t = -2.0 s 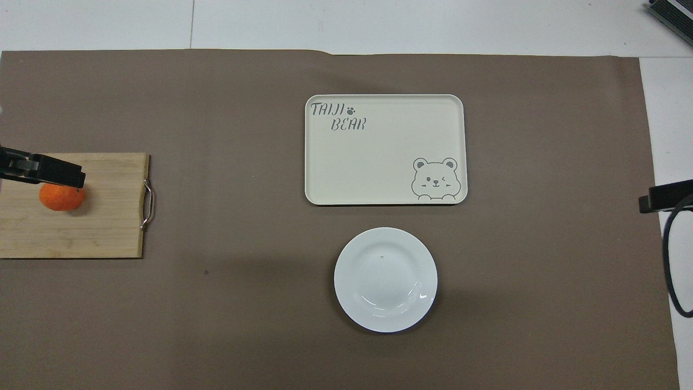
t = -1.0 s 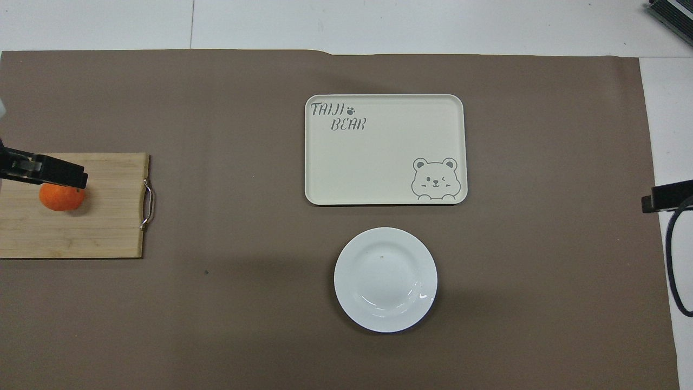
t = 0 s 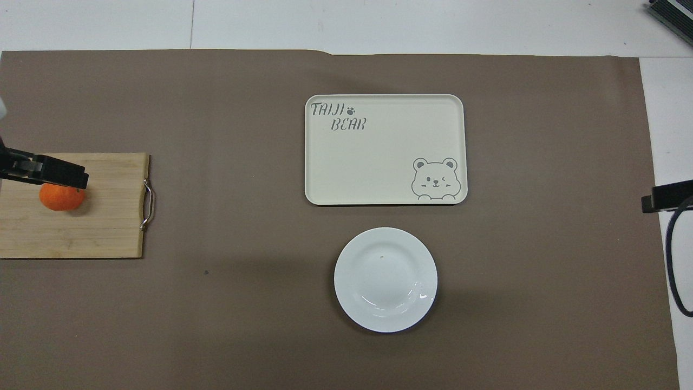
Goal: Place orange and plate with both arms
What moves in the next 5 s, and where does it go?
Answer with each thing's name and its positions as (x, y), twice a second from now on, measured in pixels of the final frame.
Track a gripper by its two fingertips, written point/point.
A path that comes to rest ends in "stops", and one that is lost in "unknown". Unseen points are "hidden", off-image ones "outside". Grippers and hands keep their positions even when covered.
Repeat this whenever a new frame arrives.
left gripper: (88, 182)/(83, 174) (89, 182)/(84, 174) (86, 177)/(82, 170) (72, 171)/(67, 164) (64, 167)/(60, 162) (67, 174)/(63, 168) (73, 180)/(69, 173) (79, 184)/(76, 177) (82, 190)/(79, 183) stops

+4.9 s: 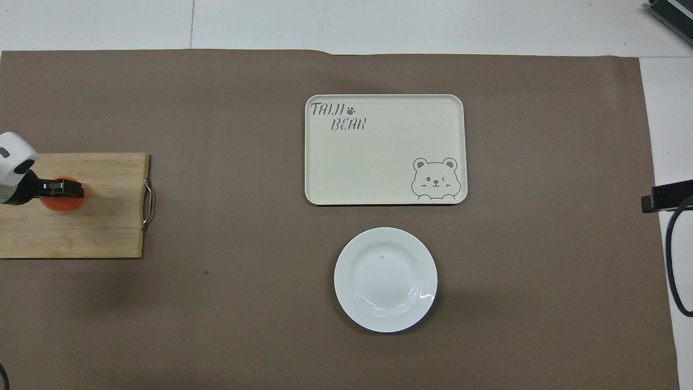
orange: (62, 194) (70, 187) (180, 196) hidden hidden (410, 285) (403, 295) stops
left gripper: (83, 193)/(81, 187) (93, 190)/(90, 184) (205, 205)/(199, 200) (370, 283)/(366, 276) (405, 294)/(400, 286) (418, 292)/(411, 284) (374, 255)/(368, 250) (276, 210)/(271, 207) (176, 186)/(171, 182) (111, 180)/(105, 178) (104, 177)/(99, 177)
right gripper: (643, 205)/(653, 197) (643, 205)/(653, 197) (643, 205)/(653, 197) (643, 205)/(653, 197) (643, 205)/(653, 197) (643, 205)/(653, 197) (643, 205)/(653, 197) (644, 205)/(654, 197) (615, 202)/(623, 195) (540, 213)/(546, 206) (474, 242)/(479, 236)

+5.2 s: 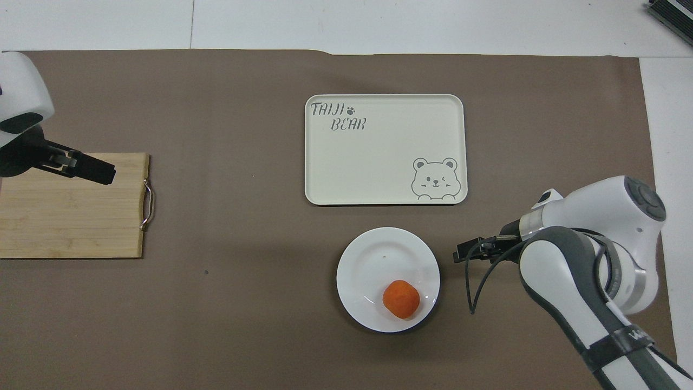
orange: (401, 299) (401, 299) (400, 299) (400, 299) (402, 298) (396, 293) (369, 266) (342, 234) (352, 216) (344, 187) (360, 145)
white round plate: (389, 280) (389, 280) (389, 280) (389, 280) (387, 280) (383, 276) (384, 264) (385, 247) (376, 224) (371, 188) (371, 161)
left gripper: (113, 175)/(109, 174) (113, 190)/(109, 190) (112, 191)/(109, 191) (107, 194)/(103, 194) (97, 195)/(94, 190) stops
right gripper: (454, 257)/(459, 251) (429, 274)/(435, 269) (425, 283)/(431, 279) (420, 290)/(426, 286) (426, 291)/(431, 288) (423, 281)/(429, 279) (426, 265)/(432, 263) (429, 248)/(435, 246) (421, 227)/(427, 226) (417, 195)/(423, 195) (416, 170)/(422, 170)

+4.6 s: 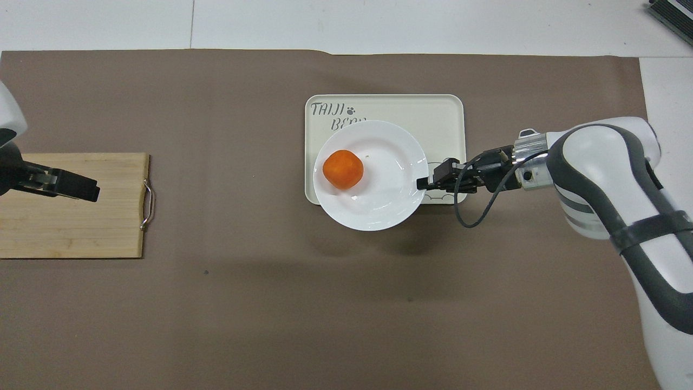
orange: (342, 169) (367, 136) (365, 132) (363, 161) (368, 173) (379, 179) (391, 186) (384, 184) stops
white round plate: (370, 175) (372, 155) (376, 150) (382, 158) (386, 164) stops
right gripper: (417, 183)/(423, 183) (415, 165)/(422, 165) (417, 160)/(423, 160) (423, 166)/(428, 166) (425, 171)/(431, 171) (441, 165)/(450, 161) (480, 148)/(484, 141) (548, 149)/(553, 140) (614, 173)/(624, 164) (638, 194)/(648, 186) (638, 195)/(647, 187)

